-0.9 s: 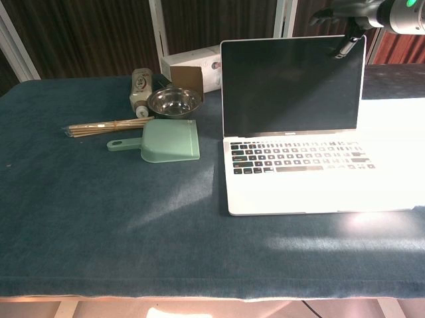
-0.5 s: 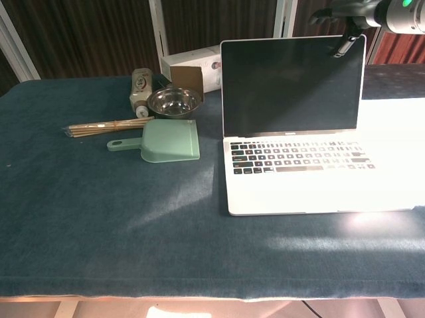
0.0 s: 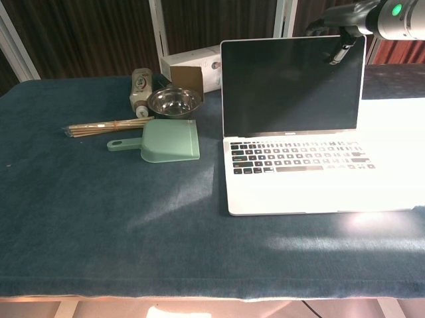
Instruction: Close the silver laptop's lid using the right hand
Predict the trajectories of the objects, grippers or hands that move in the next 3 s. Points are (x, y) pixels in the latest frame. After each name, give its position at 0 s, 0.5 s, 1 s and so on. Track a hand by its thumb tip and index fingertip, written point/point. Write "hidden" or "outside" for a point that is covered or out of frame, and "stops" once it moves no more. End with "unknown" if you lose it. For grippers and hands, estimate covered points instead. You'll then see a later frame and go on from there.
silver laptop: (303, 130) (301, 131) (306, 137) (313, 160) (318, 176) stops
right robot hand: (325, 61)/(307, 35) (329, 62)/(306, 34) (352, 79)/(323, 50) (381, 128)/(337, 100) (404, 178)/(350, 150) (410, 203)/(355, 174) (419, 147)/(383, 120)

